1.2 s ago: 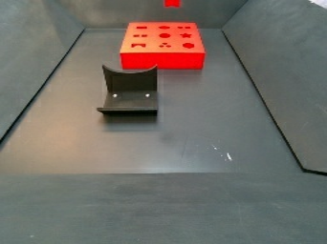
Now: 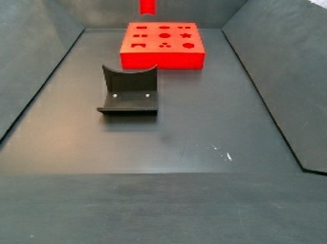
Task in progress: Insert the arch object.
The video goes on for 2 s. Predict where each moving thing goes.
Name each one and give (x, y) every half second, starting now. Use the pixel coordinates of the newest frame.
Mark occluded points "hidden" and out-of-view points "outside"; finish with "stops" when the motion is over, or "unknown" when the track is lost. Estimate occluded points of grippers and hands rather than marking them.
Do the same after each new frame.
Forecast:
red arch peg: (148, 7) (140, 12) (133, 17) (135, 21) (137, 23)

